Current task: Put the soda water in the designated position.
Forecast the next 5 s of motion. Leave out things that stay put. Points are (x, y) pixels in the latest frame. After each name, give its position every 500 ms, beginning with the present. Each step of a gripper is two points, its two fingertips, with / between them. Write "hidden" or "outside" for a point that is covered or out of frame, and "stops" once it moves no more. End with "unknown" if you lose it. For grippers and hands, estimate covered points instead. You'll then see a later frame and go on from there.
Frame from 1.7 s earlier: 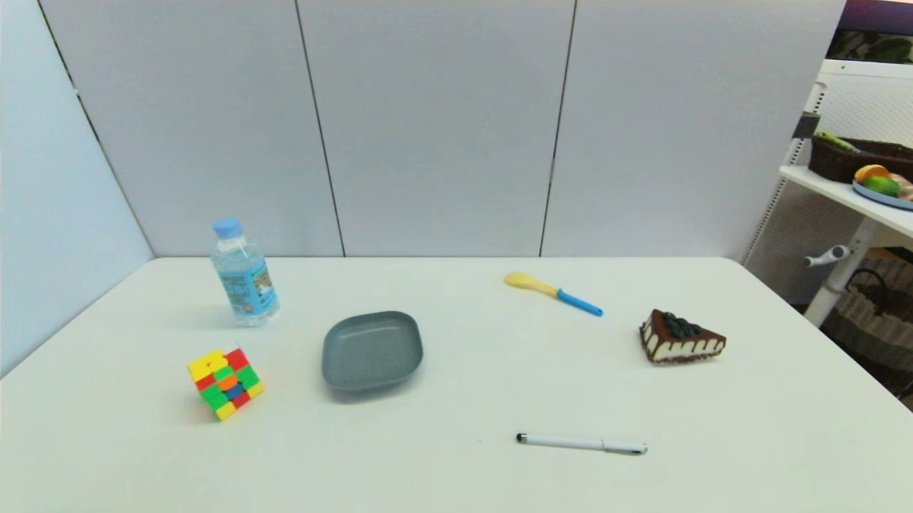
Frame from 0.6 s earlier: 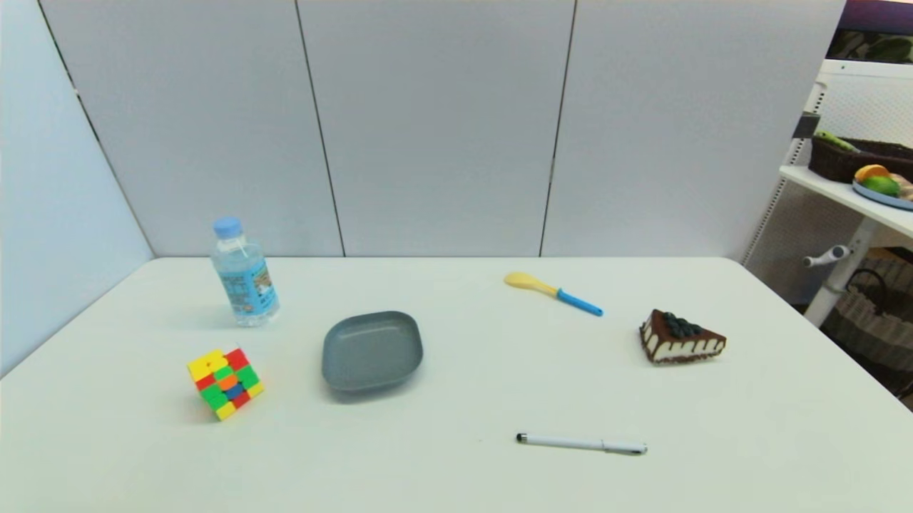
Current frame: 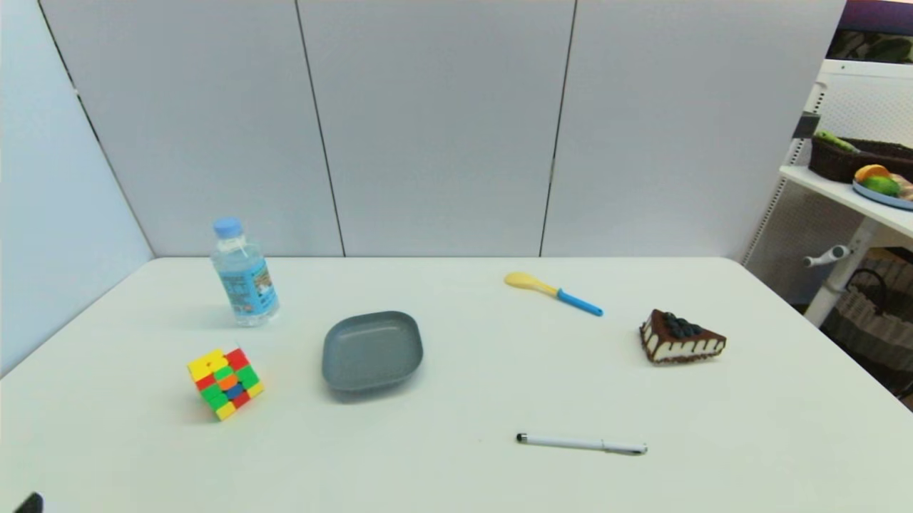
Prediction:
clear water bottle with blue cap and label: (244, 275) (244, 275) (244, 275) (244, 275) (244, 275) (242, 275) (237, 274) (277, 259) (333, 240) (385, 223) (391, 235)
robot's left gripper: outside outside/(17, 230) (106, 146)/(204, 156) (183, 216)/(257, 222) (211, 241)/(277, 246) (203, 251)/(268, 255) (207, 253)/(259, 255) (220, 246)/(251, 247) (283, 189)/(308, 194) (378, 203)/(394, 211) (388, 217)/(403, 226)

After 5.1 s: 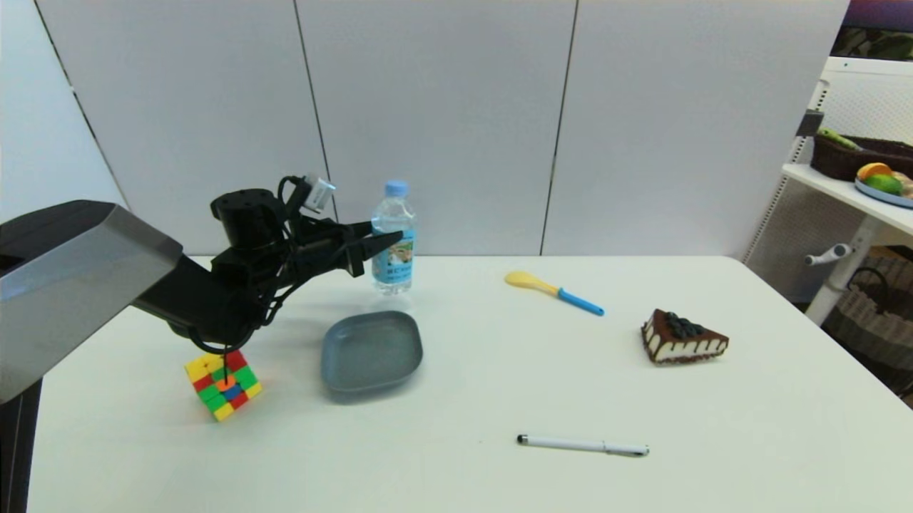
clear water bottle with blue cap and label: (392, 239) (397, 247) (397, 250) (401, 255) stops
robot's left gripper: (390, 222)/(405, 232) (392, 231)/(407, 241) (393, 233)/(408, 242) (393, 236)/(411, 248) (385, 214)/(413, 232) (319, 121)/(368, 131) outside/(136, 147) outside/(27, 494) outside outside outside

